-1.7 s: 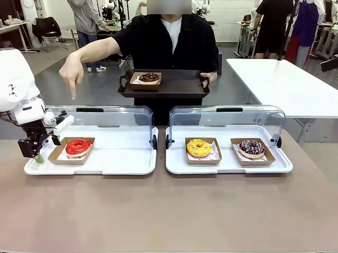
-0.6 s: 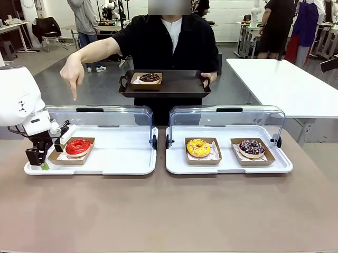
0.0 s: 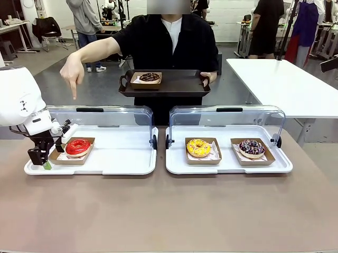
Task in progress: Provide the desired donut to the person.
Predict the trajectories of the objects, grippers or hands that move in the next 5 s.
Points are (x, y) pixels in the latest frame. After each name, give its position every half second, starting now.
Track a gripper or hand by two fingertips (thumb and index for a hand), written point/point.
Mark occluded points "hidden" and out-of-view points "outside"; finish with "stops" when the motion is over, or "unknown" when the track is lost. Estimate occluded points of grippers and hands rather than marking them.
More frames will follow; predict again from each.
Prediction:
red glazed donut in a paper box: (73, 151) (74, 151) (74, 151) (73, 152) (66, 147) (52, 135) (44, 103) (42, 77) (44, 75) stops
black serving tray with handles: (165, 83) (165, 83) (166, 83) (166, 83) (166, 83) (166, 83) (166, 84) (163, 85) (158, 93) (154, 99) (152, 99)
chocolate donut in a paper box: (147, 80) (147, 80) (148, 81) (148, 81) (148, 81) (148, 81) (147, 82) (144, 82) (136, 90) (130, 95) (129, 94)
hand on the left: (79, 84)/(74, 99) (79, 84)/(74, 99) (79, 83)/(74, 98) (79, 83)/(74, 98) (80, 80)/(74, 95) (81, 74)/(74, 86) (113, 73)/(111, 82) (124, 77)/(119, 85) (114, 83)/(110, 90) (108, 86)/(104, 93) (107, 86)/(102, 93)
hand on the right: (201, 73)/(204, 85) (201, 73)/(204, 85) (202, 73)/(205, 85) (202, 73)/(205, 85) (202, 73)/(205, 85) (202, 73)/(205, 85) (202, 74)/(205, 86) (200, 73)/(204, 85) (202, 78)/(205, 92) (202, 81)/(206, 96) (199, 82)/(204, 96)
robot's left gripper: (52, 167)/(59, 158) (52, 167)/(60, 158) (56, 163)/(57, 162) (55, 162)/(56, 162) (40, 154)/(41, 154) (23, 141)/(24, 140) (11, 105)/(12, 105) (14, 80)/(15, 80) (21, 75)/(22, 75) stops

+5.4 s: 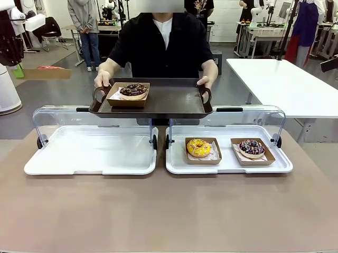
red glazed donut in a paper box: (44, 73) (57, 57) (106, 36) (135, 46) (158, 64) (165, 69) (170, 67) (183, 55) (181, 69) (181, 79) (181, 88)
hand on the right: (198, 83)/(204, 96) (199, 84)/(204, 96) (200, 84)/(204, 96) (201, 82)/(203, 96) (201, 80)/(203, 95) stops
robot's left gripper: (21, 77)/(21, 77) (34, 62)/(35, 61) (83, 34)/(83, 34) (126, 52)/(127, 52) (145, 69)/(145, 68) (154, 72)/(154, 72) (153, 73)/(154, 73) (172, 62)/(172, 62) (171, 75)/(171, 74) (169, 84)/(169, 84) (170, 95)/(170, 95)

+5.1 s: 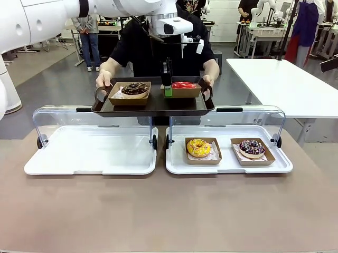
red glazed donut in a paper box: (181, 90) (180, 92) (180, 91) (179, 90) (178, 89) (178, 91) (180, 87) (203, 80) (231, 73) (255, 68) (265, 74)
black serving tray with handles: (154, 97) (154, 96) (154, 94) (154, 93) (153, 92) (153, 93) (156, 89) (185, 83) (220, 77) (250, 74) (264, 80)
chocolate donut in a paper box: (130, 93) (130, 92) (130, 90) (130, 89) (130, 89) (129, 90) (133, 86) (168, 81) (210, 78) (247, 76) (264, 83)
hand on the left: (108, 85)/(104, 93) (108, 85)/(104, 92) (108, 83)/(104, 90) (108, 82)/(105, 90) (107, 82)/(104, 89) (107, 83)/(103, 91) (111, 79)/(108, 86) (149, 80)/(144, 85) (194, 82)/(188, 86) (235, 84)/(228, 87) (256, 90)/(250, 94)
hand on the right: (203, 79)/(205, 94) (204, 78)/(205, 93) (204, 77)/(205, 91) (203, 76)/(205, 91) (202, 76)/(204, 90) (202, 76)/(203, 91) (201, 74)/(205, 88) (214, 70)/(218, 79) (231, 66)/(233, 69) (246, 63)/(248, 63) (253, 70)/(255, 68)
robot's left gripper: (170, 96)/(170, 96) (168, 102)/(169, 96) (168, 100)/(169, 92) (168, 98)/(169, 90) (158, 76)/(160, 68) (94, 76)/(102, 64) (51, 101)/(58, 86) (49, 100)/(55, 85) (49, 99)/(55, 84) (28, 71)/(30, 59) outside/(6, 53)

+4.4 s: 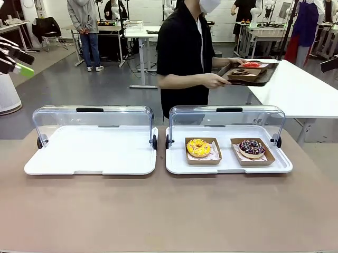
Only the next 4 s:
red glazed donut in a paper box: (253, 67) (263, 73) (274, 79) (284, 85) stops
black serving tray with handles: (247, 73) (261, 79) (275, 85) (289, 92) stops
chocolate donut in a paper box: (244, 75) (261, 81) (277, 88) (294, 94) stops
hand on the left: (231, 83)/(223, 86) (252, 89)/(245, 93) (272, 95)/(267, 100) (293, 101)/(289, 106) (291, 100)/(288, 106) stops
hand on the right: (245, 62)/(246, 62) (252, 69)/(254, 67) (259, 75)/(261, 73) (266, 82)/(269, 78) (262, 81)/(268, 77) stops
robot's left gripper: (33, 75)/(35, 63) (6, 64)/(12, 55) outside outside stops

